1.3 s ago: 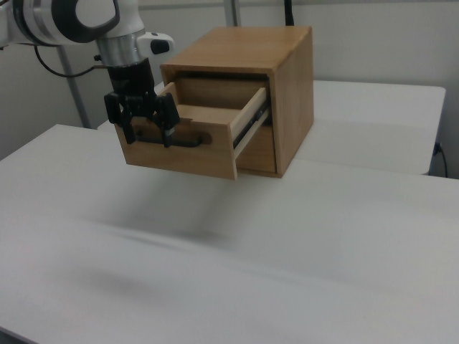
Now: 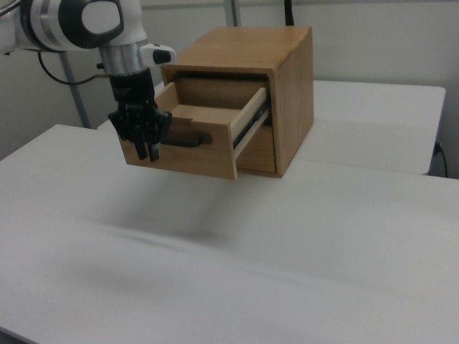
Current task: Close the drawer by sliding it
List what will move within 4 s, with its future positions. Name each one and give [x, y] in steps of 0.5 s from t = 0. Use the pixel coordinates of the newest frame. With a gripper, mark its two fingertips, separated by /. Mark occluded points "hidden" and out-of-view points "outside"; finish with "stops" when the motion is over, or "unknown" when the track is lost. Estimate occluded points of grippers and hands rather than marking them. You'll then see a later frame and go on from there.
wooden drawer with black handle: [192, 130] [192, 129] [192, 129] [196, 125] [205, 115] [213, 107] [216, 104] [218, 101] [220, 98]
black robot gripper: [143, 158]/[154, 160] [147, 156]/[156, 156] [152, 153]/[157, 153] [164, 146]/[168, 145] [184, 132]/[187, 131] [194, 120]/[198, 119] [196, 117]/[200, 115] [198, 114]/[202, 112] [199, 112]/[203, 110]

